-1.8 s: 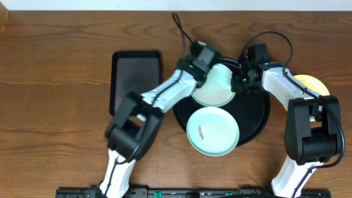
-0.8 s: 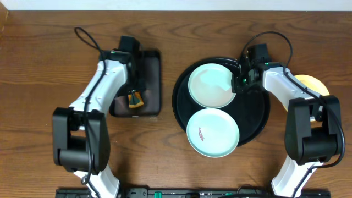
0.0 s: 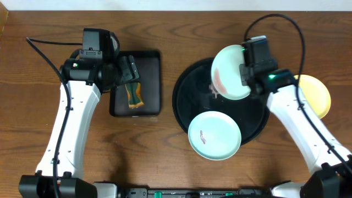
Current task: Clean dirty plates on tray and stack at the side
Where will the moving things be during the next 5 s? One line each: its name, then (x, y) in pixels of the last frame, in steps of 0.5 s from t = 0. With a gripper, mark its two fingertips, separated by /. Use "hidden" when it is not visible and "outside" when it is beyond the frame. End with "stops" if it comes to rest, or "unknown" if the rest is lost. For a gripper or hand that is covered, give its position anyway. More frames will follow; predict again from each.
mint green plate: (232, 72) (232, 69) (231, 67) (231, 67) (249, 72) (282, 80) (310, 91) (305, 97) stops
mint green plate: (215, 135) (215, 135) (215, 135) (215, 135) (215, 135) (215, 135) (215, 135) (215, 135) (215, 135) (215, 123) (217, 105)
robot's right gripper: (259, 66)/(259, 66) (253, 64)/(253, 64) (246, 66)/(246, 66) (246, 66)/(246, 66) (261, 68)/(261, 68) (313, 89)/(313, 89) (329, 106)/(335, 115) (276, 95)/(287, 102) (236, 130)/(248, 131) (236, 125)/(236, 125) (242, 108)/(242, 108)

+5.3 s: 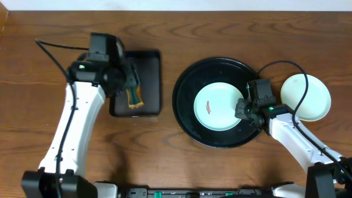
green and orange sponge: (134, 95) (135, 96) (135, 98) (134, 100) (135, 96) (131, 96) (134, 97) (173, 74) (213, 96) (213, 102) (210, 101)
robot's left gripper: (121, 86)/(138, 80) (129, 94)/(134, 92) (129, 99)/(134, 98) (133, 103)/(137, 102) (137, 102)/(139, 101) (128, 96)/(136, 94) (136, 97)/(137, 97) (173, 77)/(174, 77) (215, 101)/(216, 101) (206, 109)/(206, 108) (217, 102)/(218, 102)

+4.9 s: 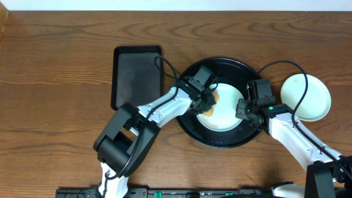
mint green plate: (219, 107) (219, 106) (218, 107) (218, 107) (217, 106) (219, 99) (221, 92) (224, 90) (227, 95) (228, 86) (228, 81)
green and orange sponge: (210, 103) (212, 95) (207, 90) (159, 83) (138, 89) stops
robot's left gripper: (210, 105)/(211, 105) (214, 95)/(215, 95) (202, 94)/(203, 94) (150, 81)/(151, 81) (132, 91)/(141, 87) (123, 84)/(143, 75) stops
robot's right gripper: (244, 108)/(244, 108) (244, 109)/(244, 109) (243, 108)/(243, 108) (243, 109)/(243, 109) (241, 105)/(241, 105) (248, 82)/(248, 82) (243, 80)/(243, 80) (234, 84)/(234, 84) (234, 84)/(234, 84) (240, 78)/(240, 78) (240, 79)/(240, 79)

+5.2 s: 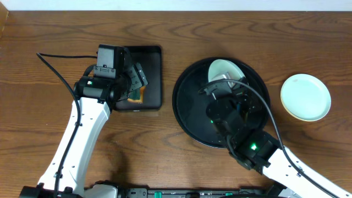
mint green plate: (227, 80) (269, 88) (312, 96) (308, 97) stops
robot's left gripper: (122, 84)/(143, 75) (122, 84)/(143, 75) (122, 84)/(143, 75) (122, 84)/(143, 75) (122, 84)/(143, 75) (122, 84)/(143, 75) (122, 84)/(143, 75) (122, 84)/(143, 75) (122, 84)/(143, 75) (118, 84)/(139, 74) (96, 88)/(120, 77)
robot's right gripper: (244, 80)/(244, 80) (284, 85)/(284, 85) (337, 113)/(337, 113) (312, 79)/(319, 85) (235, 102)/(252, 94) (234, 107)/(261, 94) (250, 115)/(282, 106) (248, 116)/(279, 110) stops

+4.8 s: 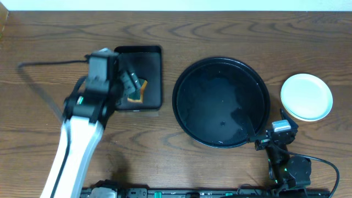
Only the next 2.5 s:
robot's left gripper: (110, 85)/(132, 75) (88, 103)/(109, 92) (90, 115)/(108, 107) (94, 117)/(112, 108) stops

